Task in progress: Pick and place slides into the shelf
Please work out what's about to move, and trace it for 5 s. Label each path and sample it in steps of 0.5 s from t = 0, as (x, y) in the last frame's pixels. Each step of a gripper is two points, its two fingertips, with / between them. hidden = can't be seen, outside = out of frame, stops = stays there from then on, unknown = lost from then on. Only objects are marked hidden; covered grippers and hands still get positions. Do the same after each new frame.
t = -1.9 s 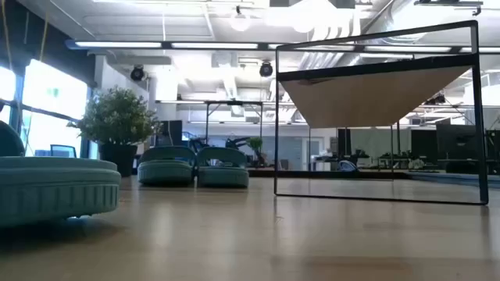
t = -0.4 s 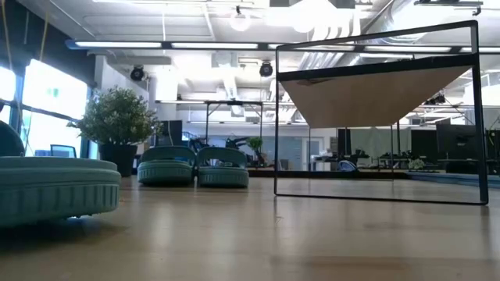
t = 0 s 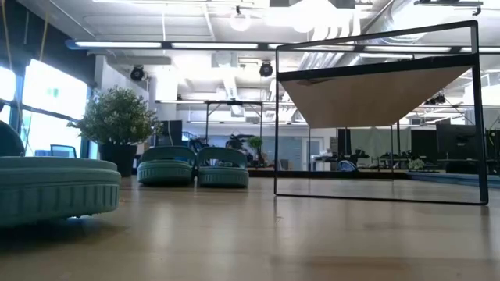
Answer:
teal slide sandal: (166, 166) (166, 166) (166, 166) (166, 166) (166, 166) (166, 166) (166, 166) (166, 166) (166, 166) (164, 163) (157, 155)
robot's left gripper: outside outside outside outside outside (162, 35)/(162, 35) (161, 105)/(155, 107) (170, 132)/(162, 138) (183, 134)/(177, 141) (183, 146)/(177, 154) (177, 154)/(175, 157)

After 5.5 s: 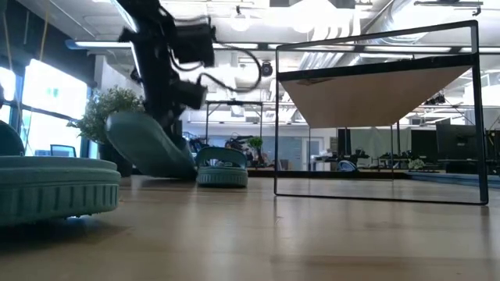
teal slide sandal: (151, 147) (176, 125) (200, 103) (224, 92) (242, 125) (255, 147) (265, 151) (268, 158) (270, 162) stops
robot's left gripper: (173, 143)/(173, 143) (197, 55)/(197, 55) (222, 37)/(222, 37) (246, 81)/(246, 81) (258, 115)/(258, 115) (273, 133)/(273, 133) (281, 136)/(281, 136) (283, 145)/(282, 146) (286, 142)/(282, 146) (289, 139)/(278, 148) (275, 121)/(263, 131)

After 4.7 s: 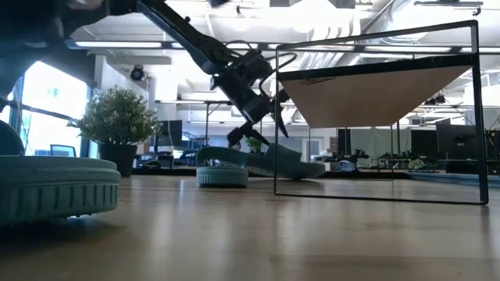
teal slide sandal: (223, 168) (223, 168) (223, 168) (223, 168) (223, 168) (220, 168) (218, 168) (207, 149) (188, 119) (169, 88) (208, 126)
robot's left gripper: (286, 136)/(274, 146) (257, 109)/(246, 117) (224, 106)/(218, 107) (223, 128)/(219, 131) (216, 144)/(214, 148) (221, 151)/(219, 155) (223, 154)/(223, 156) (228, 141)/(227, 142) (205, 88)/(205, 88) (203, 83)/(203, 83) (235, 114)/(235, 114)

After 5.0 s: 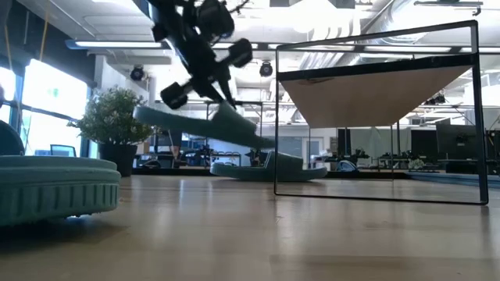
teal slide sandal: (269, 169) (269, 169) (269, 169) (269, 169) (269, 169) (269, 169) (269, 169) (269, 169) (276, 169) (283, 169) (288, 169)
teal slide sandal: (208, 126) (226, 141) (244, 156) (255, 165) (262, 169) (266, 171) stops
robot's left gripper: (235, 114)/(235, 114) (261, 133)/(261, 133) (272, 144)/(271, 144) (278, 141)/(272, 147) (278, 138)/(267, 147) (250, 96)/(244, 104) (214, 91)/(214, 91) (206, 141)/(206, 141) (200, 163)/(200, 163) (234, 161)/(234, 161) (240, 163)/(240, 163)

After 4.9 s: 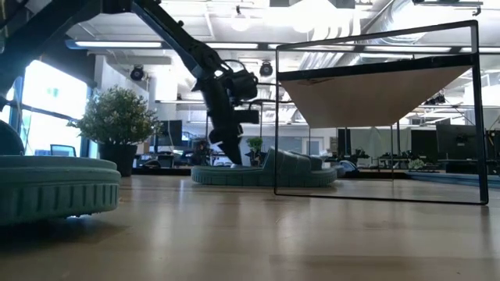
teal slide sandal: (288, 169) (288, 169) (298, 168) (309, 168) (319, 168) (327, 168) stops
robot's left gripper: (240, 167)/(240, 167) (223, 144)/(223, 144) (226, 170)/(226, 170) (249, 167)/(249, 167) (261, 162)/(261, 162) (265, 165)/(265, 165) (249, 146)/(249, 146) (255, 109)/(255, 109) (264, 136)/(264, 136) (266, 138)/(265, 139) (230, 156)/(229, 156)

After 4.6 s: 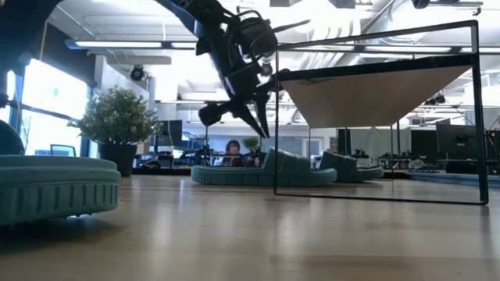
teal slide sandal: (266, 171) (275, 171) (285, 170) (290, 170) (294, 170) stops
robot's left gripper: (267, 138)/(266, 139) (229, 161)/(227, 162) (235, 178)/(234, 178) (262, 168)/(262, 168) (270, 167)/(270, 167) (262, 167)/(262, 167) (263, 167)/(263, 167) (250, 169)/(250, 169) (247, 172)/(247, 172) (254, 171)/(254, 171) (249, 136)/(249, 136)

